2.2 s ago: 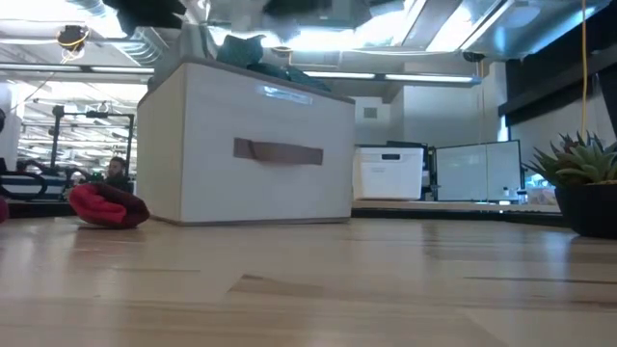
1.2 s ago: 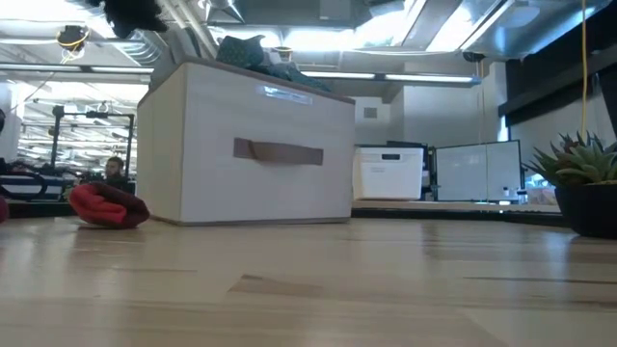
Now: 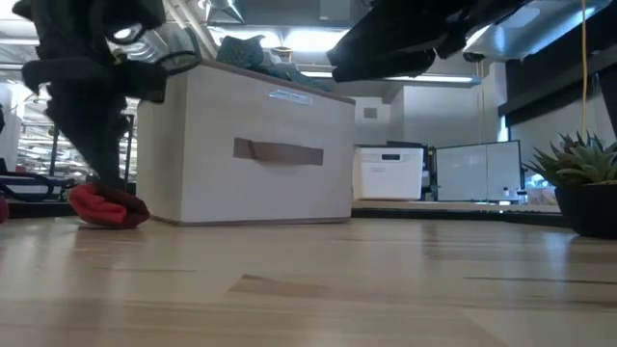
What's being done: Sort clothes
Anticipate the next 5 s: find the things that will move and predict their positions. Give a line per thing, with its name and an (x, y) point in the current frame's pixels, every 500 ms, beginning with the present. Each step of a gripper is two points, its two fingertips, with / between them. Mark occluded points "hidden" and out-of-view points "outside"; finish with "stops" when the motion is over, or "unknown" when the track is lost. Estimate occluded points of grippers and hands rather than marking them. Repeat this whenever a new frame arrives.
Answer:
red and maroon sock: (108, 206) (104, 213) (134, 149) (214, 10) hidden hidden hidden hidden hidden hidden hidden
red sock: (1, 209) (1, 209) (1, 209) (1, 209) (1, 209) (1, 209) (1, 209) (1, 212) (0, 217) (56, 174) (150, 98)
left gripper: (113, 192)/(124, 188) (99, 223)/(107, 219) (133, 114)/(140, 109) outside (183, 89)/(191, 85) (175, 81)/(197, 73) outside outside (0, 227)/(5, 220) (55, 171)/(62, 164) (148, 77)/(156, 70)
right gripper: (334, 78)/(328, 55) (334, 78)/(326, 57) (334, 80)/(325, 59) (335, 81)/(327, 61) (335, 81)/(327, 61) (335, 81)/(328, 62) (336, 85)/(329, 65) (337, 87)/(330, 67) (337, 88)/(329, 68) stops

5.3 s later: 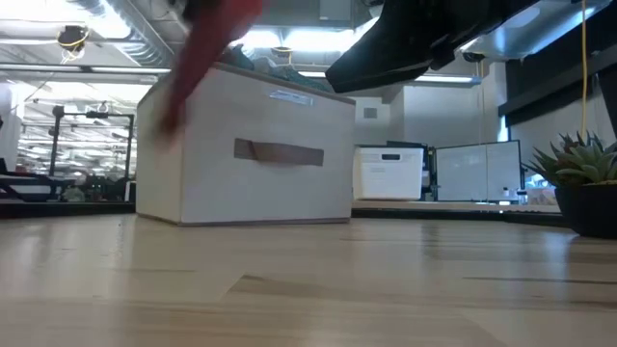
red sock: (206, 52) (224, 3) hidden hidden hidden hidden hidden hidden hidden hidden hidden
left gripper: (203, 20)/(213, 14) outside (183, 106)/(193, 100) outside outside (191, 2)/(195, 0) (180, 11)/(183, 8) (170, 28)/(170, 24) (155, 36)/(154, 32) (157, 67)/(157, 63) (161, 77)/(161, 73)
right gripper: (335, 91)/(326, 73) (337, 92)/(328, 74) (339, 95)/(330, 79) (337, 61)/(332, 49) (335, 27)/(335, 19) (355, 8)/(357, 3) (410, 19)/(410, 14) (448, 41)/(447, 34) (462, 55)/(464, 46) (467, 62)/(464, 53) (471, 76)/(468, 69)

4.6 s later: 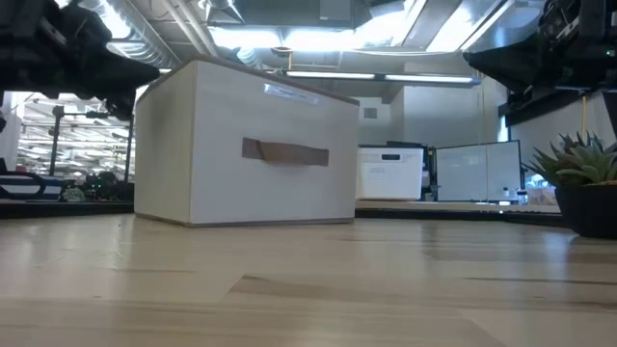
right gripper: (468, 63)/(463, 54) (471, 79)/(469, 72) (476, 91)/(476, 85) (476, 94)/(476, 88) (471, 103)/(471, 96) (471, 108)/(471, 101) stops

